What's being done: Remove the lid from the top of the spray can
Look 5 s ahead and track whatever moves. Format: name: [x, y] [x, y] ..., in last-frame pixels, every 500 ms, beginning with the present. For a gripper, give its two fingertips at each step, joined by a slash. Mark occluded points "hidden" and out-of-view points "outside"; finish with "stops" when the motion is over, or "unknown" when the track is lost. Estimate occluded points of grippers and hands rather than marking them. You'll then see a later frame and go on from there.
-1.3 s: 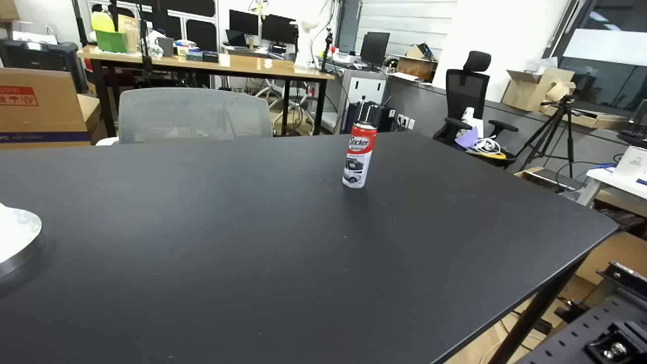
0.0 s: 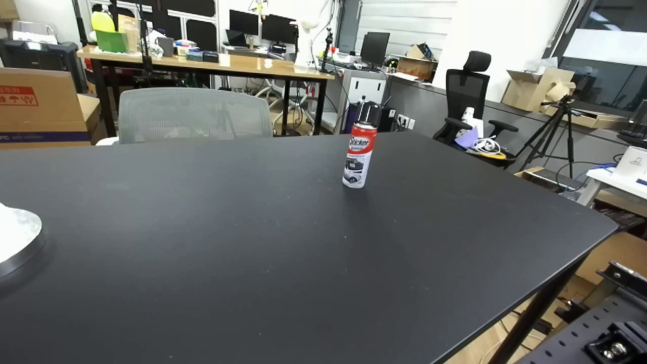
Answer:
black spray can lid: [369, 113] [369, 113] [369, 113] [369, 113] [369, 113] [369, 113] [369, 113] [368, 111] [366, 99] [360, 88] [349, 102]
black robot gripper: outside outside outside [379, 61]/[412, 67] [368, 82]/[400, 87] [357, 102]/[388, 107] [353, 113]/[380, 118] [358, 111]/[377, 116] [359, 99]/[374, 105] [354, 86]/[366, 94] [345, 100]/[354, 110]

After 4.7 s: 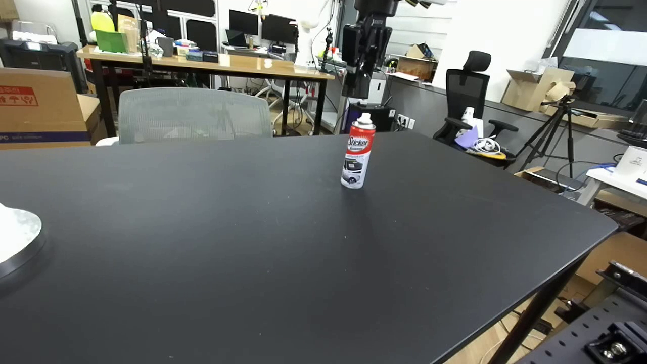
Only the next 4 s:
black spray can lid: [356, 85] [343, 117] [347, 142] [354, 150] [346, 165] [334, 182] [331, 185] [328, 186] [326, 188]
black robot gripper: [351, 83]/[361, 92] [341, 114]/[347, 126] [349, 138]/[345, 152] [360, 149]/[350, 162] [353, 164]/[341, 176] [342, 180]/[328, 190] [339, 172]/[319, 185] [336, 162]/[309, 179] [333, 153]/[299, 173]

